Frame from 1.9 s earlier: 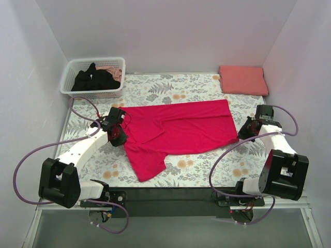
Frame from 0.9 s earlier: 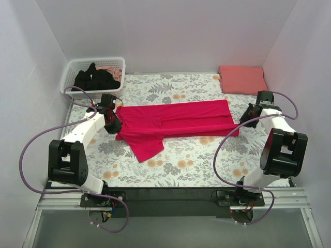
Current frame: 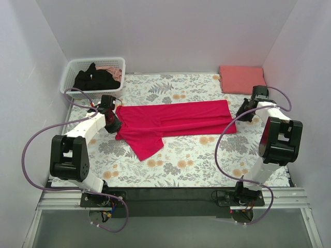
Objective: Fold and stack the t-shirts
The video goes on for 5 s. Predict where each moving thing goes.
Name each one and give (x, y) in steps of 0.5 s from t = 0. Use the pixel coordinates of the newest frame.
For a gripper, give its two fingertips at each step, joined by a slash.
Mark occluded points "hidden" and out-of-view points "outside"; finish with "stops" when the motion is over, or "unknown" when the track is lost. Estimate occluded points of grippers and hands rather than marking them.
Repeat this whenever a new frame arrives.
robot's left gripper: (117, 131)/(118, 130) (116, 132)/(119, 130) (111, 129)/(124, 120) (130, 154)/(140, 148) (138, 157)/(143, 154) (140, 138)/(141, 138) (138, 110)/(139, 110) (140, 102)/(141, 102) (131, 101)/(143, 98) (127, 121)/(131, 119) (121, 136)/(124, 134)
robot's right gripper: (236, 119)/(236, 119) (234, 121)/(234, 121) (216, 108)/(224, 110) (169, 139)/(174, 138) (160, 144)/(163, 144) (157, 135)/(157, 135) (157, 117)/(157, 117) (160, 114)/(160, 114) (167, 109)/(172, 110) (205, 118)/(210, 119) (225, 125)/(228, 127)

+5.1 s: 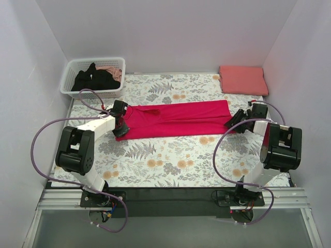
crimson t-shirt: (175, 120) (173, 126) (171, 132) stops
robot's left gripper: (121, 136)/(124, 134) (113, 148)/(119, 145) (114, 132)/(122, 127) (115, 138)/(122, 134) (115, 137)/(122, 132) (116, 138)/(123, 133) (116, 138)/(124, 133) (116, 138)/(124, 133) (116, 138)/(124, 133) (116, 139)/(124, 134) (120, 143)/(126, 139)
robot's right gripper: (225, 125)/(228, 128) (224, 132)/(229, 135) (166, 116)/(170, 114) (139, 128)/(142, 125) (147, 119)/(150, 118) (157, 116)/(160, 115) (152, 123)/(157, 122) (154, 125)/(157, 125) (158, 127)/(158, 127) (161, 126)/(164, 125) (187, 125)/(193, 124)

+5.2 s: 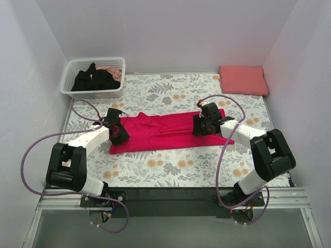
crimson t-shirt: (171, 131) (174, 129) (179, 135) (174, 134) (174, 134) (174, 133) (172, 125) stops
robot's left gripper: (121, 143)/(127, 139) (126, 128)/(132, 124) (143, 101)/(154, 97) (144, 93)/(158, 90) (155, 90)/(165, 88) (156, 107)/(167, 106) (162, 97)/(175, 97) (155, 93)/(171, 91) (143, 142)/(159, 139) (142, 167)/(157, 162) (145, 170)/(156, 167)
robot's right gripper: (193, 133)/(200, 132) (198, 145)/(205, 144) (178, 165)/(184, 162) (170, 160)/(177, 156) (186, 161)/(192, 157) (182, 170)/(188, 167) (170, 164)/(175, 161) (184, 144)/(193, 141) (195, 162)/(202, 161) (192, 165)/(198, 165) (195, 166)/(195, 166)

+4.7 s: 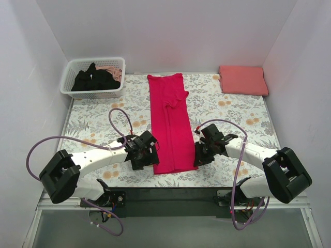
crimson t-shirt: (172, 125) (172, 125) (171, 128) (170, 126) (169, 118) (168, 113) (168, 111) stops
robot's left gripper: (143, 168)/(157, 164) (147, 171)/(157, 168) (154, 172)/(156, 172) (156, 176)/(157, 176) (151, 130)/(152, 129) (148, 121)/(150, 120) (148, 116)/(149, 115) (147, 114)/(148, 114) (144, 113)/(151, 112) (150, 117)/(161, 114) (158, 137)/(161, 137)
robot's right gripper: (194, 165)/(195, 165) (195, 166)/(195, 166) (195, 166)/(195, 166) (196, 163)/(196, 163) (187, 127)/(187, 127) (187, 117)/(187, 117) (186, 113)/(186, 113) (185, 111)/(185, 111) (185, 110)/(188, 110) (181, 110)/(184, 109) (174, 123)/(174, 123)

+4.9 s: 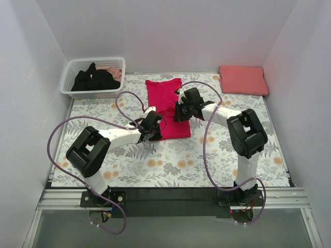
robot's left gripper: (158, 137)/(160, 136) (159, 140)/(161, 140) (155, 143)/(159, 142) (151, 139)/(156, 138) (147, 144)/(152, 143) (152, 135)/(155, 134) (152, 142)/(153, 141) (150, 144)/(151, 144) (149, 145)/(150, 145) (148, 112)/(149, 111) (151, 113)/(152, 112)
robot's right gripper: (174, 120)/(174, 120) (173, 105)/(173, 105) (169, 105)/(171, 105) (151, 122)/(152, 121) (157, 101)/(158, 100) (171, 116)/(172, 115) (179, 142)/(179, 142) (176, 138)/(176, 138) (162, 146)/(162, 146) (170, 115)/(170, 115) (178, 111)/(178, 111)

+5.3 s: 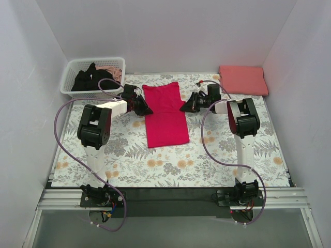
crimson t-shirt: (165, 115) (165, 115) (165, 115) (165, 115) (165, 115) (165, 115) (165, 115) (165, 115) (165, 116) (168, 126) (171, 136)
robot's left gripper: (151, 113)/(152, 112) (147, 115)/(159, 110) (137, 150)/(153, 146) (138, 149)/(153, 144) (138, 148)/(153, 144) (138, 149)/(153, 144) (140, 150)/(154, 146) (145, 147)/(153, 145) (151, 145)/(153, 145) (153, 170)/(155, 170) (156, 163)/(158, 163)
robot's right gripper: (180, 109)/(181, 109) (185, 109)/(190, 110) (184, 141)/(191, 139) (184, 142)/(190, 140) (185, 141)/(190, 140) (185, 142)/(187, 141) (185, 142)/(185, 142) (185, 142)/(185, 142) (185, 142)/(185, 142) (197, 172)/(197, 172) (197, 156)/(197, 156)

